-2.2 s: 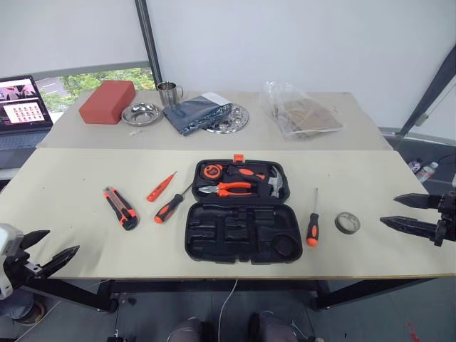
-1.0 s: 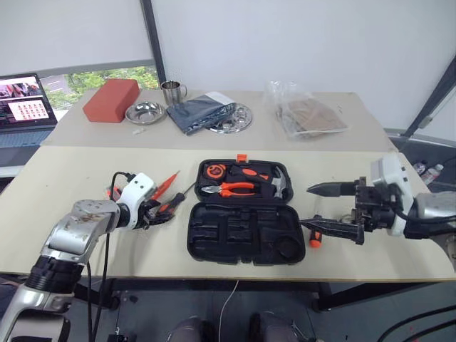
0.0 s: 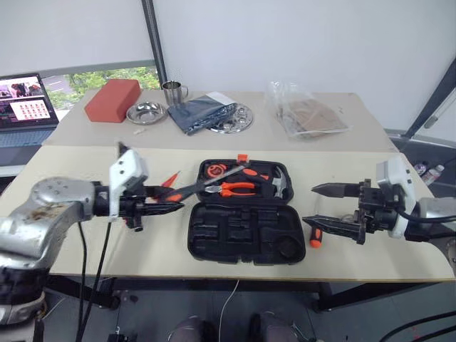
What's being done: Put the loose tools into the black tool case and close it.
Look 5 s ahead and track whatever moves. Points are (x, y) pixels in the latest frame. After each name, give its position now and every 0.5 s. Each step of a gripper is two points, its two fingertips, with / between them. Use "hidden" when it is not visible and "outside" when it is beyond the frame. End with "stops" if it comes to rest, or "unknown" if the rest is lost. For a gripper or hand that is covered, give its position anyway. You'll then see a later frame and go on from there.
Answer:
black and orange screwdriver: (196, 187) (224, 203) (233, 207) (232, 207) (232, 208) (231, 208) (228, 208) stops
black and orange screwdriver: (315, 222) (315, 222) (315, 222) (315, 222) (315, 222) (315, 222) (314, 220) (290, 189) (270, 199) (256, 217) (252, 218)
left gripper: (177, 190)/(185, 205) (206, 199)/(208, 213) (217, 202)/(217, 216) (223, 202)/(224, 213) (235, 202)/(235, 207) (233, 193)/(235, 207) (228, 180)/(233, 210) (212, 194)/(211, 223) (205, 194)/(204, 224) (204, 191)/(206, 221) (208, 191)/(210, 222)
right gripper: (311, 190)/(302, 219) (310, 200)/(301, 231) (306, 205)/(297, 236) (300, 199)/(290, 229) (305, 199)/(293, 227) (322, 210)/(302, 226) (323, 221)/(303, 224) (296, 193)/(288, 199) (276, 198)/(274, 209) (264, 208)/(263, 226) (261, 206)/(258, 224)

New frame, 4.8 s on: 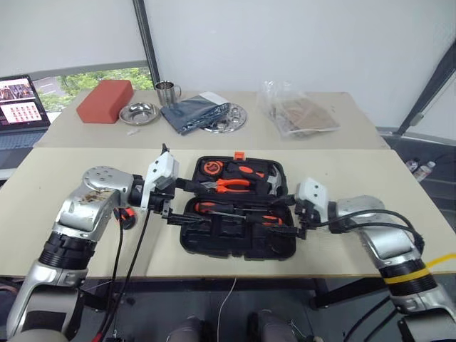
orange voltage tester pen: hidden hidden (161, 187) (168, 185) (178, 194) (199, 210) (224, 221) (227, 220) (227, 222) (223, 222) (222, 223)
left gripper: (210, 190)/(212, 220) (205, 194)/(208, 224) (153, 192)/(166, 214) (129, 185)/(148, 200) (159, 188)/(172, 201) (186, 203)/(189, 214) (215, 212)/(212, 224) (219, 213)/(216, 224) (220, 211)/(217, 219) (217, 205)/(216, 209) (220, 216)/(219, 220)
right gripper: (270, 203)/(265, 228) (249, 211)/(247, 218) (253, 184)/(250, 194) (257, 185)/(250, 213) (263, 196)/(253, 228) (275, 207)/(263, 240) (284, 215)/(271, 248) (285, 212)/(269, 244) stops

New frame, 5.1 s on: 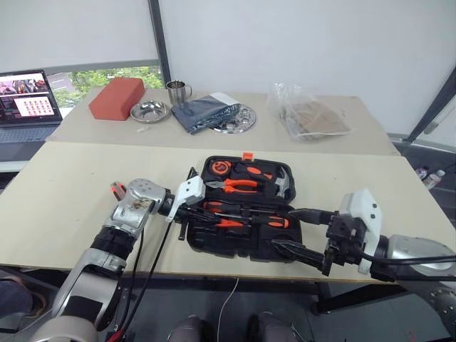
orange and black utility knife: (123, 207) (123, 207) (125, 206) (130, 203) (153, 209) (209, 226) (223, 239) (229, 242) stops
left gripper: (220, 218)/(219, 222) (209, 213)/(209, 217) (119, 210)/(134, 217) (125, 197)/(132, 205) (151, 199)/(156, 213) (204, 217)/(198, 234) (221, 229)/(212, 249) (231, 229)/(220, 250) (230, 224)/(226, 237) (228, 231)/(225, 236) (229, 216)/(225, 230)
right gripper: (287, 212)/(271, 241) (281, 211)/(266, 240) (258, 198)/(249, 231) (249, 202)/(242, 235) (256, 211)/(248, 244) (279, 225)/(269, 261) (284, 227)/(270, 260) (286, 225)/(270, 256) (282, 221)/(266, 252) (283, 218)/(267, 248) (330, 230)/(309, 252)

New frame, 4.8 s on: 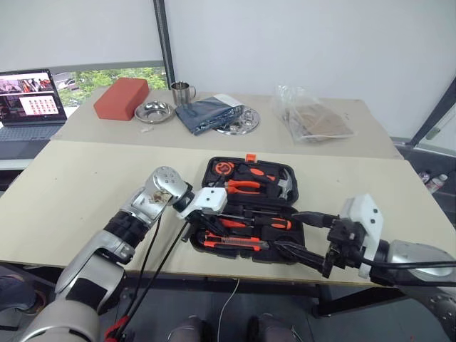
black and orange screwdriver: (234, 209) (234, 209) (234, 209) (234, 209) (234, 209) (234, 209) (232, 209) (224, 209) (223, 209) (227, 220) (225, 225)
black and orange screwdriver: (261, 222) (261, 222) (261, 222) (261, 222) (261, 222) (261, 222) (258, 221) (249, 221) (249, 222) (259, 228) (255, 237)
orange voltage tester pen: (224, 223) (224, 223) (224, 223) (224, 223) (224, 223) (224, 223) (221, 223) (212, 222) (211, 222) (218, 233) (217, 242)
orange and black utility knife: (231, 242) (231, 242) (231, 242) (231, 242) (231, 242) (231, 242) (229, 242) (218, 242) (218, 242) (230, 251) (226, 263)
roll of black tape: hidden (353, 228) (353, 228) (342, 223) (302, 238) (288, 246) (285, 247) (274, 248) (272, 250) (291, 250) (286, 262)
black tool case: (247, 210) (247, 210) (247, 210) (247, 210) (247, 210) (247, 210) (246, 210) (237, 211) (237, 212) (244, 219) (241, 226)
left gripper: (229, 234)/(227, 237) (228, 190)/(222, 219) (232, 194)/(225, 224) (231, 197)/(225, 229) (231, 200)/(225, 232) (219, 195)/(215, 222) (194, 203)/(194, 210) (192, 227)/(191, 231) (183, 215)/(183, 218) (188, 231)/(187, 236) (166, 228)/(166, 233)
right gripper: (291, 215)/(274, 242) (389, 252)/(362, 267) (361, 233)/(337, 246) (339, 223)/(326, 228) (298, 239)/(292, 247) (301, 221)/(297, 228) (300, 214)/(299, 218) (292, 237)/(291, 240) (295, 225)/(294, 228) (299, 235)/(299, 239) (317, 237)/(317, 241)

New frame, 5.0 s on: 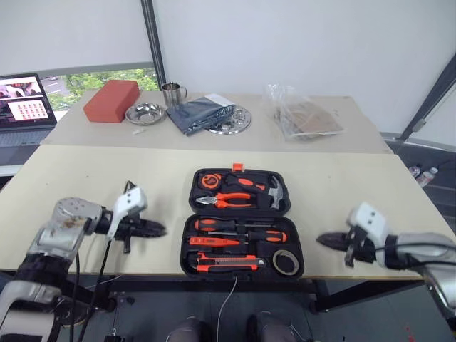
black and orange screwdriver: (225, 225) (226, 226) (226, 227) (236, 201) hidden hidden hidden hidden hidden hidden hidden
black and orange screwdriver: (255, 237) (256, 237) (256, 237) (265, 209) hidden hidden hidden hidden hidden hidden hidden
orange voltage tester pen: (217, 242) (217, 243) (218, 244) (229, 216) hidden hidden hidden hidden hidden hidden hidden
orange and black utility knife: (226, 263) (227, 264) (229, 265) (240, 234) (238, 229) hidden hidden hidden hidden hidden hidden
roll of black tape: (286, 262) (287, 264) (288, 263) (294, 230) (292, 227) hidden hidden hidden hidden hidden hidden
black tool case: (241, 226) (241, 227) (242, 226) (254, 191) (254, 206) (263, 216) (266, 217) (266, 218) (266, 218) (264, 220) (262, 218)
left gripper: (166, 228)/(166, 233) (201, 202)/(201, 206) (201, 188)/(201, 191) (204, 160)/(203, 163) (184, 195)/(190, 206) (191, 186)/(193, 191) (213, 202)/(212, 206) (234, 186)/(233, 188) (265, 216)/(263, 218) stops
right gripper: (317, 237)/(317, 241) (290, 203)/(290, 206) (282, 187)/(282, 190) (304, 160)/(303, 164) (322, 196)/(311, 208) (303, 251)/(300, 256) (299, 238)/(299, 241) (305, 233)/(305, 236) (295, 235)/(295, 238) (298, 248)/(297, 251) (288, 240)/(288, 243)

